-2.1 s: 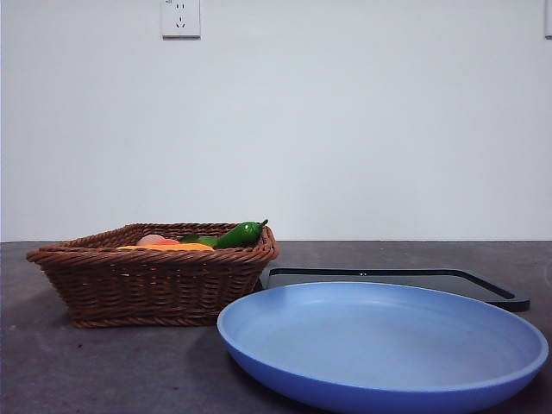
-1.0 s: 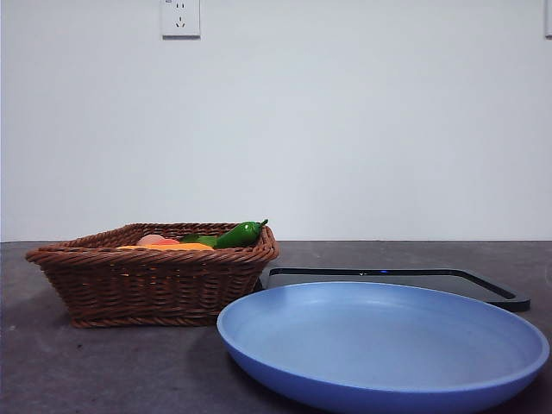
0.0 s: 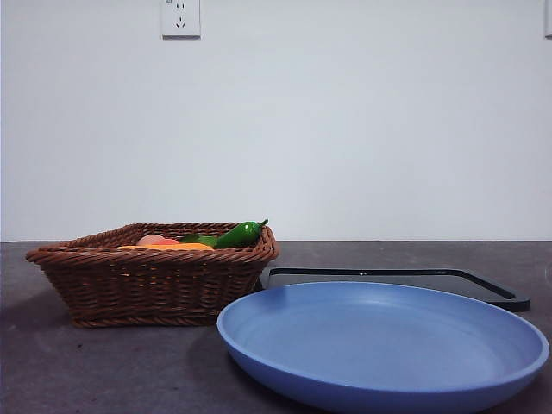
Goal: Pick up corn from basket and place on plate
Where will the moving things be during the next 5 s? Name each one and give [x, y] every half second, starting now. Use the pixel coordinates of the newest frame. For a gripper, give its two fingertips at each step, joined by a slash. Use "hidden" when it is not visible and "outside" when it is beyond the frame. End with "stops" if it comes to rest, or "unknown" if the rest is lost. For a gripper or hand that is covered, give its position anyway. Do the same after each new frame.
blue plate: [382, 347] [382, 347] [382, 347] [381, 346] [384, 335] [425, 270] [450, 158] [452, 137] [450, 134] [435, 147] [350, 189]
orange-yellow corn cob: [166, 264] [166, 264] [166, 264] [166, 264] [166, 264] [166, 264] [166, 264] [165, 264] [164, 266] [196, 185] [288, 111]
left gripper: outside outside outside outside outside [80, 61]/[31, 103] [183, 182]/[137, 190] [209, 254]/[167, 251] [202, 281]/[168, 274] [239, 200]/[206, 196] [342, 107]/[313, 134]
right gripper: outside [550, 106]/[550, 112] [510, 197]/[547, 207] [467, 308]/[506, 321] [478, 314]/[498, 320] [523, 231]/[543, 240] [545, 134]/[550, 145] [544, 115]/[550, 127] [541, 113]/[550, 124] [526, 129]/[543, 140] [446, 192]/[465, 204]

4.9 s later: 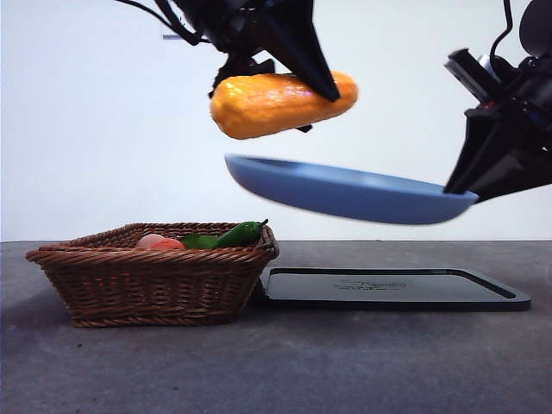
blue plate: [351, 190] [347, 187] [360, 203] [381, 219] [384, 263] [384, 272] stops
orange-yellow corn cob: [283, 105] [327, 154] [376, 186] [397, 210] [398, 255] [398, 263] stops
left gripper: [336, 99]/[309, 129] [380, 160]/[342, 167] [387, 96]/[344, 131] [388, 16]/[346, 43] [388, 0]/[345, 24] [388, 0]/[345, 24] [381, 0]/[339, 23] [361, 0]/[321, 16] [372, 0]/[334, 12] [386, 0]/[350, 6] outside
right gripper: [447, 192]/[466, 204] [443, 189]/[462, 203] [455, 194]/[471, 207] [462, 211]/[473, 222] [461, 258]/[471, 266] [456, 233]/[482, 255] [489, 106]/[525, 124] [496, 51]/[545, 44] [471, 45]/[518, 0] [449, 30]/[491, 0] [436, 19]/[474, 0]

